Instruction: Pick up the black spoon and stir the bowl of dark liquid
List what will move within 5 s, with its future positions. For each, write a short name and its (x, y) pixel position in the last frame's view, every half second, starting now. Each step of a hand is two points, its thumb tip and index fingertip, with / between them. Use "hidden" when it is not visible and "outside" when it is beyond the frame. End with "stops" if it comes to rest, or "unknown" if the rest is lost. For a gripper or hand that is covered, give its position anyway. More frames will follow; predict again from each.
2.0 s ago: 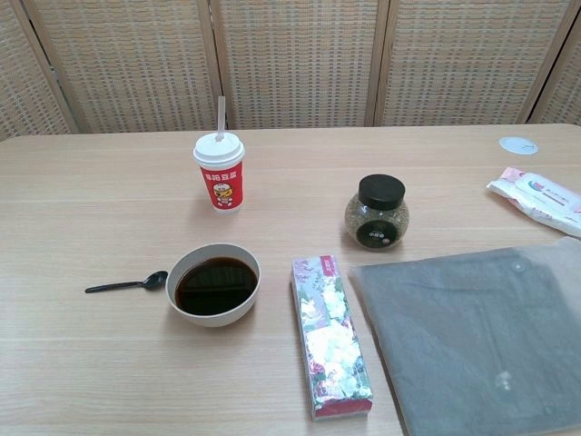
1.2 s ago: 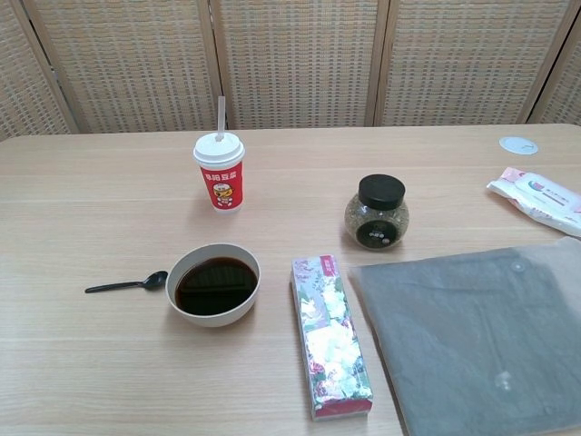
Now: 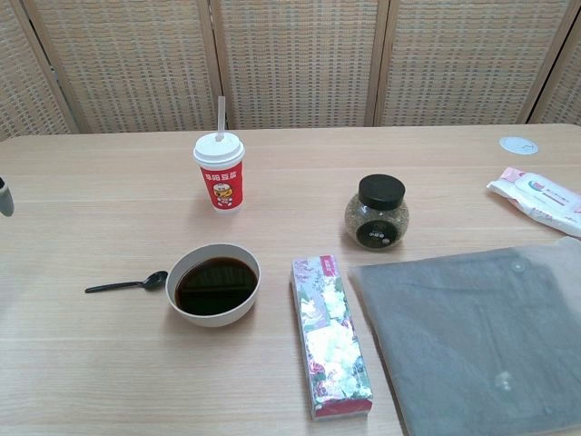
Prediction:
black plastic spoon: (130, 283) (130, 283) (130, 283) (130, 283) (130, 283) (130, 283) (129, 286) (127, 284) (112, 275) (111, 218) (138, 218)
silver robot hand: (0, 240)/(9, 214) (39, 264)/(57, 244) (72, 274)/(83, 261) (85, 287)/(94, 276) (91, 293)/(99, 281) (94, 294)/(102, 284) (96, 293)/(101, 285) (93, 294)/(94, 286) (79, 274)/(78, 269) (78, 208)/(78, 202) (112, 189)/(114, 185)

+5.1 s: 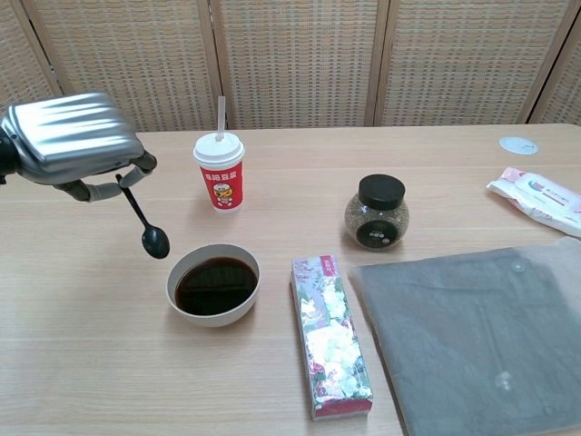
black plastic spoon: (144, 221) (174, 260) (208, 266) (220, 260) (211, 259) (231, 263) (223, 259) (212, 276) (223, 268) (218, 264) (217, 268)
silver robot hand: (121, 188)/(123, 183) (158, 223)/(163, 218) (194, 232)/(200, 227) (208, 230)/(213, 226) (198, 230)/(203, 225) (217, 233)/(223, 229) (209, 231)/(215, 227) (200, 247)/(205, 242) (210, 240)/(216, 236) (206, 237)/(211, 232) (204, 241)/(210, 236)

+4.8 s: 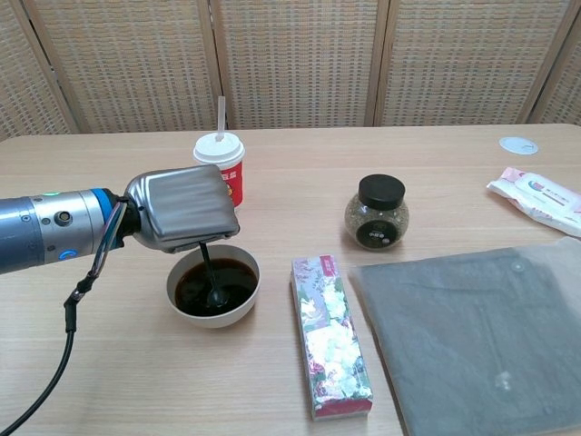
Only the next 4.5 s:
black plastic spoon: (210, 271) (228, 264) (211, 258) (205, 258) (207, 262) (210, 267) stops
silver robot hand: (198, 243)/(203, 239) (214, 236)/(220, 232) (195, 231)/(200, 226) (190, 229)/(193, 224) (189, 233)/(193, 227) (183, 235)/(190, 225) (167, 218)/(176, 204) (101, 188)/(108, 164) outside outside

